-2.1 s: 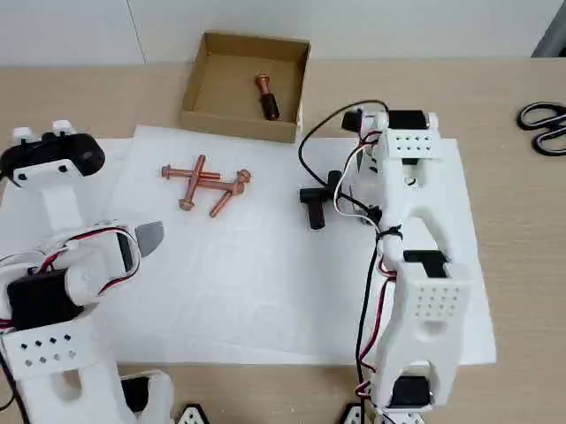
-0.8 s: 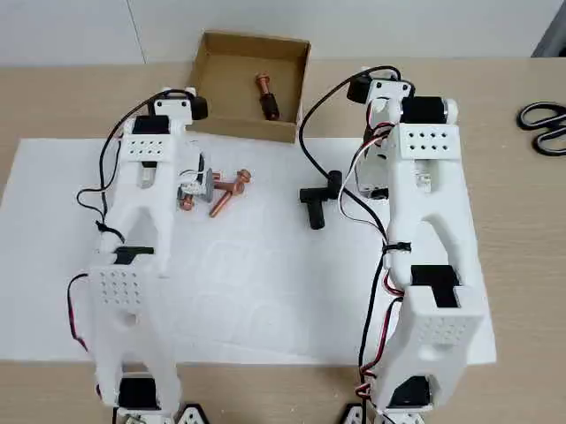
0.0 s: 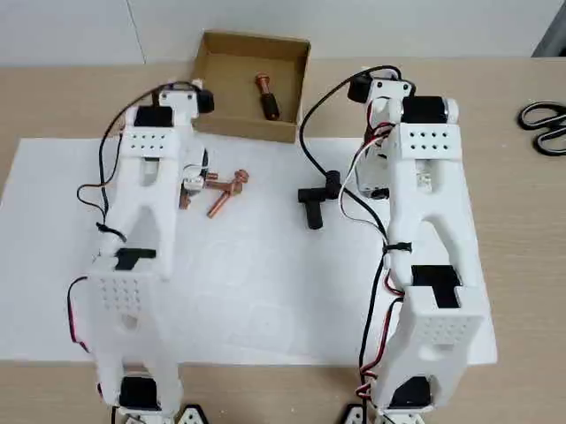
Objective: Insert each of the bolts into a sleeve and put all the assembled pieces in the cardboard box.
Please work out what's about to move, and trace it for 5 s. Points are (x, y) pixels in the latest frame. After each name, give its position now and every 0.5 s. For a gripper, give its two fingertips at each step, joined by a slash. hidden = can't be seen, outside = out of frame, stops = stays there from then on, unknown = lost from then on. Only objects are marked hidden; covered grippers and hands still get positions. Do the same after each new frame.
copper bolt: (189, 180) hidden (196, 231) (203, 235) (213, 246) (213, 246) (213, 246) (213, 246) (213, 246) (218, 246) (218, 260)
left gripper: (184, 188)/(195, 190) (175, 185)/(184, 190) (181, 231)/(187, 241) (182, 228)/(189, 242) (168, 210)/(189, 231) (140, 184)/(176, 188) (143, 212)/(191, 192) (168, 248)/(217, 215) (183, 259)/(225, 230) (189, 262)/(224, 237) (192, 262)/(214, 248)

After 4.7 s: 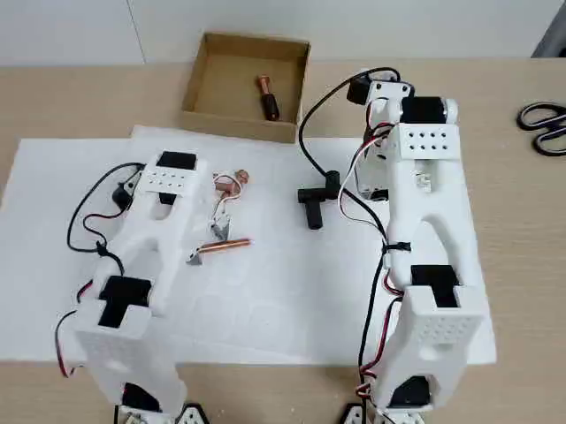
copper bolt: (220, 246) (216, 269) (187, 265) (169, 254) (166, 250) (166, 249) (166, 248) (157, 209) (130, 195) (200, 192) (243, 195)
black sleeve: (378, 188) (378, 188) (378, 195) (378, 200) (379, 198) (380, 195) (380, 193) (373, 150) (381, 195) (332, 226) (299, 245)
left gripper: (191, 263)/(224, 239) (193, 261)/(207, 254) (178, 252)/(191, 251) (164, 239)/(177, 241) (161, 236)/(174, 238) (161, 236)/(175, 237) (162, 235)/(175, 237) (154, 181)/(169, 182) (119, 172)/(141, 173) (181, 170)/(203, 167) (223, 172)/(245, 170)
right gripper: (370, 190)/(388, 189) (370, 190)/(388, 189) (370, 196)/(388, 195) (370, 201)/(388, 200) (370, 199)/(389, 198) (370, 197)/(389, 196) (371, 194)/(390, 193) (363, 155)/(384, 152) (370, 206)/(393, 201) (322, 234)/(343, 226) (288, 253)/(309, 243)

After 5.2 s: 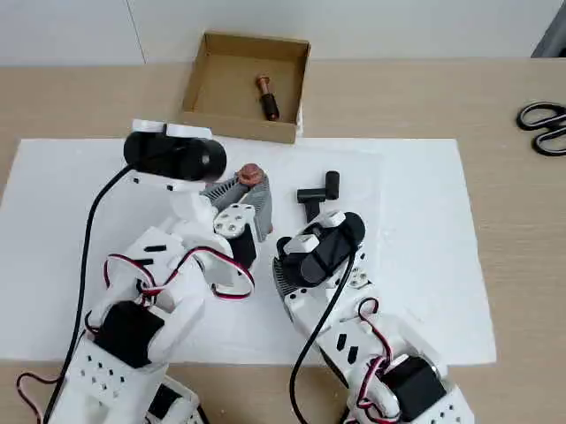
copper bolt: (260, 201) (269, 207) (268, 210) (269, 212) (272, 220) (272, 232) (274, 242) (280, 257) hidden hidden hidden
black sleeve: (288, 250) (285, 253) (283, 254) (283, 254) (284, 255) (282, 256) (281, 256) (283, 258) (307, 240) (331, 221) (346, 210)
left gripper: (241, 178)/(264, 178) (250, 184)/(273, 183) (248, 188)/(272, 187) (248, 190)/(272, 188) (253, 197)/(277, 196) (253, 211)/(277, 211) (256, 222)/(279, 223) (263, 236)/(284, 240) (218, 235)/(259, 234) (174, 235)/(235, 228) (136, 236)/(209, 224)
right gripper: (278, 260)/(299, 249) (274, 263)/(296, 252) (272, 264)/(294, 253) (272, 264)/(294, 254) (272, 266)/(294, 254) (272, 267)/(293, 255) (271, 267)/(292, 255) (272, 268)/(294, 256) (296, 249)/(318, 239) (320, 230)/(342, 222) (323, 192)/(344, 186)

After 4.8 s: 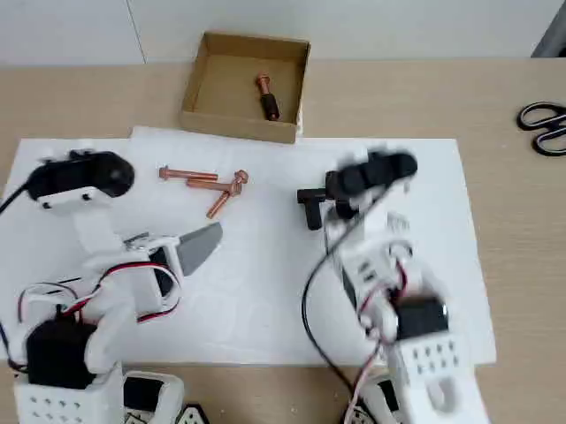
black sleeve: (346, 210) hidden hidden hidden hidden (286, 95) stops
left gripper: (147, 234)/(220, 224) (119, 238)/(191, 223) (90, 243)/(163, 223) (90, 243)/(163, 223) (90, 243)/(163, 223) (90, 243)/(163, 223) (90, 243)/(163, 223) (90, 244)/(163, 223) (90, 245)/(164, 226) (91, 248)/(166, 230) (91, 248)/(166, 232)
right gripper: (334, 218)/(356, 211) (306, 154)/(325, 148) (277, 89)/(294, 86) (277, 77)/(298, 75) (281, 71)/(306, 70) (303, 87)/(326, 87) (326, 99)/(350, 99) (339, 120)/(362, 121) (331, 156)/(354, 157) (322, 175)/(344, 174) (323, 185)/(343, 184)

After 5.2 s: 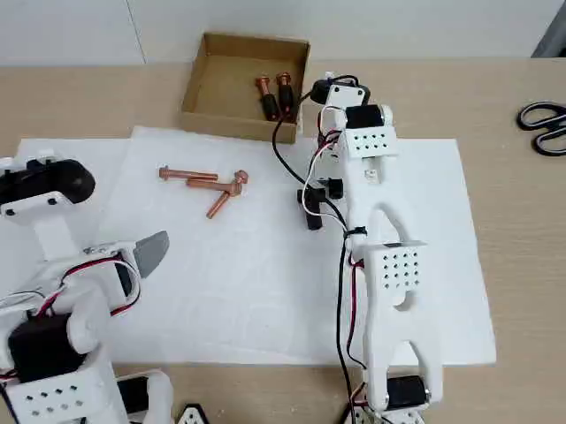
copper bolt: (188, 174) (188, 174) (188, 174) (188, 174) (188, 174) (188, 174) (185, 179) (185, 170) (192, 147) (193, 168) (190, 219)
black sleeve: (335, 185) (352, 165) (356, 170) (356, 172) (356, 172) (356, 172) (356, 172) (356, 172) (362, 156) hidden hidden
copper bolt: (215, 186) (215, 186) (215, 186) (215, 186) (215, 186) (215, 186) (203, 212) (193, 232) stops
left gripper: (91, 248)/(166, 232) (90, 227)/(165, 222) (130, 193)/(194, 197) (160, 182)/(211, 163) (168, 186)/(208, 161) (173, 191)/(201, 167) (175, 188)/(192, 173) (177, 172)/(189, 164) (184, 139)/(197, 135) (185, 156)/(199, 154) (183, 205)/(197, 206)
right gripper: (326, 185)/(345, 185) (343, 165)/(362, 165) (347, 169)/(365, 169) (347, 171)/(365, 171) (347, 171)/(365, 171) (347, 171)/(365, 171) (347, 171)/(365, 171) (347, 171)/(365, 171) (352, 156)/(372, 156) (362, 169)/(382, 168) (374, 201)/(395, 200)

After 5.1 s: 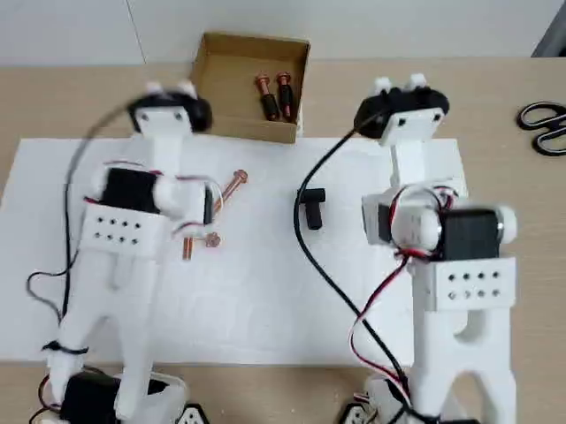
copper bolt: (189, 229) (163, 264) (162, 267) (161, 267) (148, 253) (178, 227) (209, 209) (246, 211) (277, 217) (280, 224) (284, 233)
black sleeve: hidden hidden hidden hidden (400, 219) (387, 235) (339, 246) (310, 254) (293, 260) stops
left gripper: (183, 215)/(197, 216) (157, 259)/(173, 262) (158, 254)/(173, 257) (157, 252)/(172, 256) (145, 235)/(160, 238) (168, 207)/(189, 209) (194, 189)/(216, 187) (228, 189)/(251, 187) (259, 194)/(282, 192) (261, 201)/(284, 200) (264, 212)/(287, 210)
right gripper: (376, 208)/(397, 206) (378, 212)/(399, 208) (377, 216)/(398, 212) (377, 216)/(398, 212) (385, 223)/(409, 218) (375, 241)/(398, 235) (328, 250)/(350, 242) (299, 259)/(321, 250) (281, 267)/(303, 256) stops

